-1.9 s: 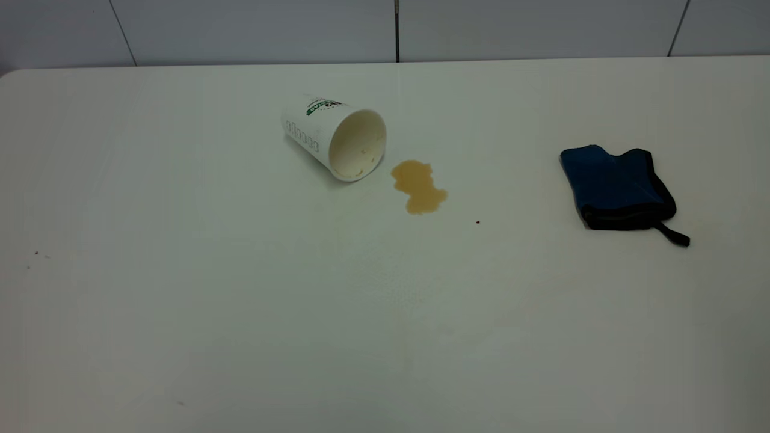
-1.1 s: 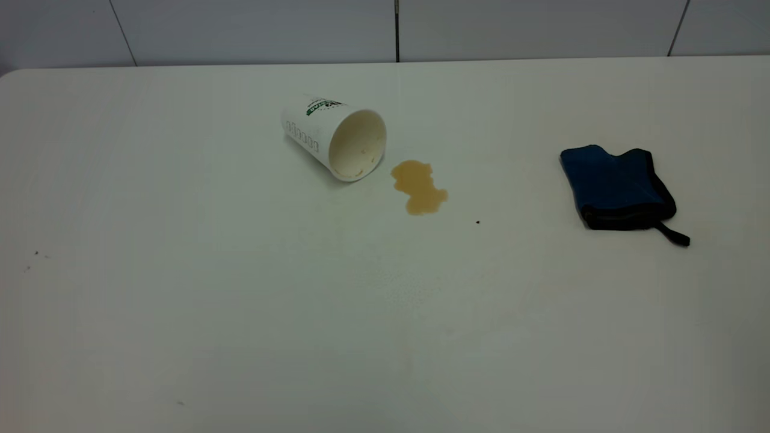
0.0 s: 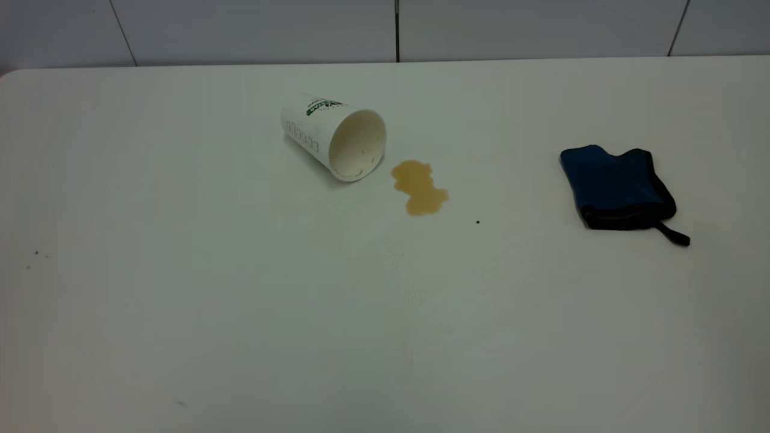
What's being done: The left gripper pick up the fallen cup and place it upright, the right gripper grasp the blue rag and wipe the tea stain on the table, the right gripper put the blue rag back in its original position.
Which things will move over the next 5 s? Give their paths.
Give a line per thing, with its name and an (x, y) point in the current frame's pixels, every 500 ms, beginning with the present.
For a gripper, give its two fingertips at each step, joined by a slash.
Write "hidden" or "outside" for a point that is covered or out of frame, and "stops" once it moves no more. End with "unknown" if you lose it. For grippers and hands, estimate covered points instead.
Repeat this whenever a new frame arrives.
white paper cup: (333, 137) (333, 137) (333, 137) (333, 137) (333, 137) (333, 137) (333, 137) (329, 128) (299, 77) (296, 83) (282, 116)
robot's left gripper: outside outside (148, 48)/(197, 73) (280, 35)/(322, 72) (317, 92)/(351, 128) (333, 89)/(365, 125) (324, 89)/(356, 123) (313, 104)/(334, 127) (281, 38)/(281, 38) (257, 90)/(258, 90) (254, 108)/(254, 108)

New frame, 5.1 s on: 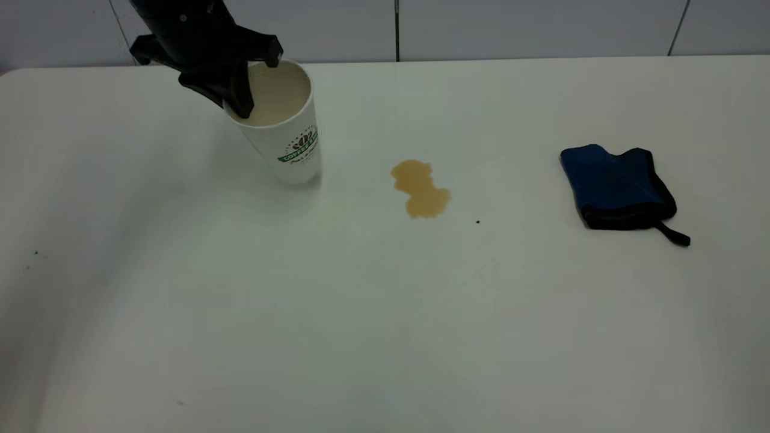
white paper cup: (278, 120) (287, 138) stops
robot's left gripper: (248, 110)/(248, 110) (256, 129)/(258, 129) (247, 111)/(276, 111) outside outside outside outside outside outside stops
robot's right gripper: outside outside outside outside outside outside outside outside outside outside (754, 73)/outside

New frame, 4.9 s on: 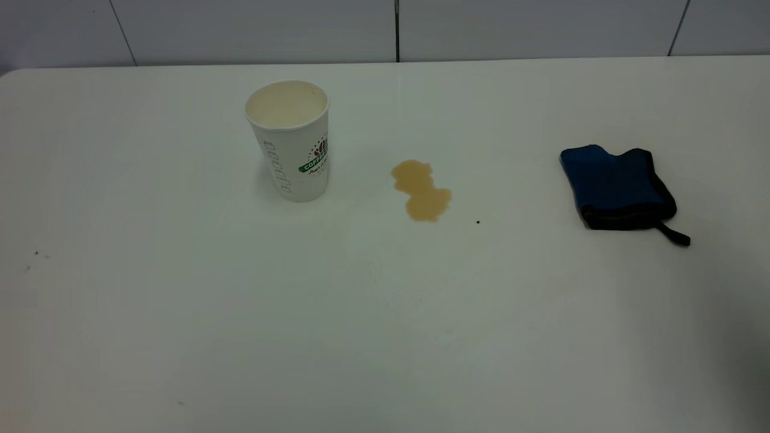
blue rag with black trim: (618, 189) (618, 189) (618, 189) (563, 178) (467, 180) (427, 202) (456, 183) (430, 205) (497, 185) (636, 179) (644, 182)
robot's right gripper: outside (638, 128)/(687, 121) (609, 170)/(649, 158) (594, 177)/(600, 175) (453, 151)/(457, 149) (403, 226)/(406, 224) (461, 156)/(466, 153) (389, 201)/(393, 198) (492, 178)/(496, 176) (637, 178)/(642, 177) (628, 167)/(667, 160)

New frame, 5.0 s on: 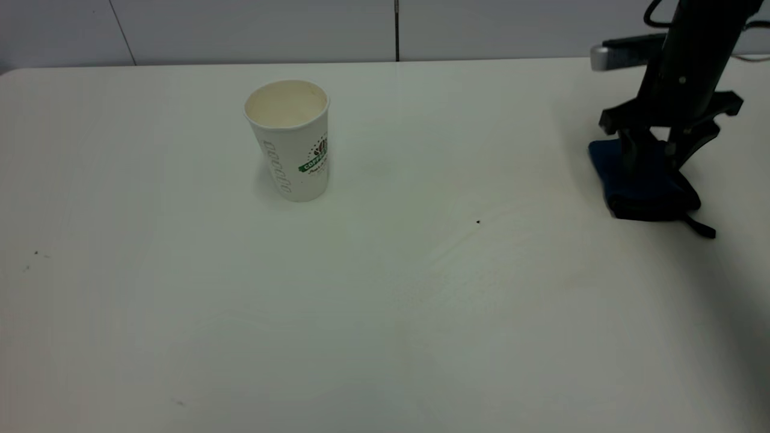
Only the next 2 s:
robot's right gripper: (628, 167)/(667, 160) outside outside outside outside

